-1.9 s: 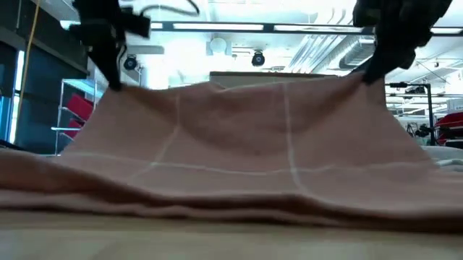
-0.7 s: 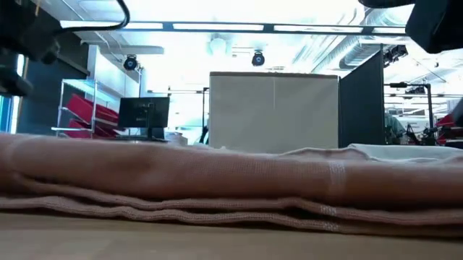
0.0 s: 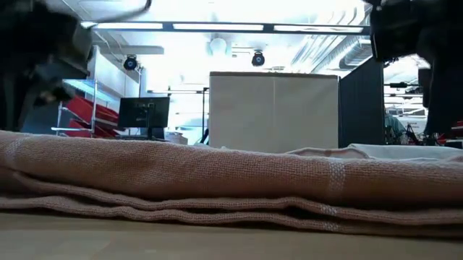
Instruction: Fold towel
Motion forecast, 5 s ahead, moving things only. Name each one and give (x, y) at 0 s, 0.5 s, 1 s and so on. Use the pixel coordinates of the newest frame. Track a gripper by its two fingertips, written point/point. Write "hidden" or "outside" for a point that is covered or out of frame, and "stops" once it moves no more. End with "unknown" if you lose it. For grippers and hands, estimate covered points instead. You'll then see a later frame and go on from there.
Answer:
robot's left gripper: (5, 139)/outside outside outside outside outside outside outside outside outside outside outside
robot's right gripper: (434, 134)/(434, 135) (384, 175)/(384, 175) (351, 126)/(351, 126) (397, 140)/(397, 140) (347, 16)/(347, 16) (403, 23)/(403, 23) outside outside (428, 139)/(456, 140) (449, 207)/outside outside

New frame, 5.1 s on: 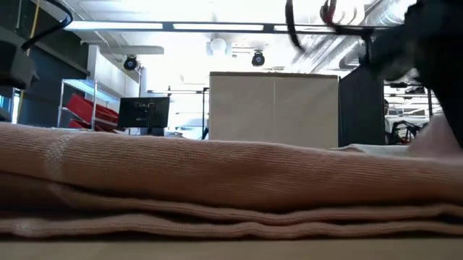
pink towel with white stripes: (242, 185) (204, 172) (165, 159) (134, 151) (134, 167) (134, 170) (134, 170) (122, 170) (125, 169) (127, 168) (122, 169)
robot's left gripper: outside (28, 192)/(16, 198) (66, 188)/(62, 192) (66, 188)/(61, 193) (35, 152)/(27, 156) (70, 125)/(64, 122) (40, 176)/(40, 176) (83, 167)/(83, 167) (87, 139)/(87, 139) (50, 122)/(50, 122) (110, 131)/(110, 131)
robot's right gripper: outside (271, 27)/(273, 29) (112, 68)/(114, 70) (116, 80)/(132, 97) (166, 36)/(191, 64) (212, 83)/(213, 85) (264, 178)/(264, 178) (217, 141)/(217, 141) (250, 156)/(250, 156) (223, 94)/(224, 96) (252, 44)/(252, 44)

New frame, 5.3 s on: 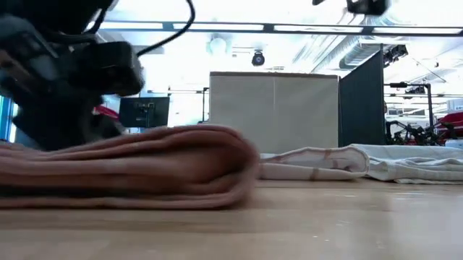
pink towel with white stripes: (119, 170) (98, 163) (81, 158) (80, 158) (79, 158) stops
white towel with tan stripes: (275, 164) (275, 164) (275, 164) (275, 164) (275, 164) (275, 164) (275, 164) (279, 165) (284, 167) (288, 168) (288, 168)
robot's left gripper: (66, 210)/(66, 210) (20, 179)/(20, 179) (97, 169)/(97, 169) (105, 110)/(105, 110) (110, 162)/(110, 162) (84, 167)/(84, 167) (107, 104)/(107, 104) (85, 92)/(85, 92) (82, 90)/(82, 90) (130, 6)/(130, 6) outside
robot's right gripper: (314, 3)/(314, 3) outside outside outside (340, 1)/(340, 1) (344, 7)/(344, 7) (318, 51)/(318, 51) (278, 156)/(278, 156) (275, 173)/(275, 173) outside outside

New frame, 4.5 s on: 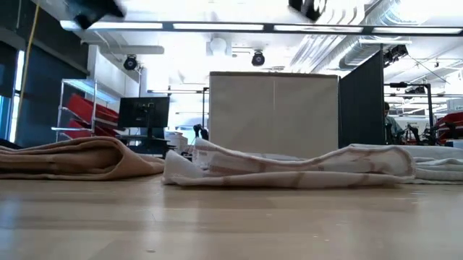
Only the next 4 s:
robot's left gripper: (130, 6)/(130, 6) outside (115, 13)/(115, 13) (117, 27)/(117, 27) (115, 35)/(115, 35) (95, 26)/(95, 26) (105, 49)/(105, 49) (104, 53)/(104, 53) (105, 53)/(105, 53)
robot's right gripper: outside outside (371, 17)/(371, 17) outside (379, 35)/(379, 35) (382, 43)/(382, 43) (386, 47)/(386, 47) stops

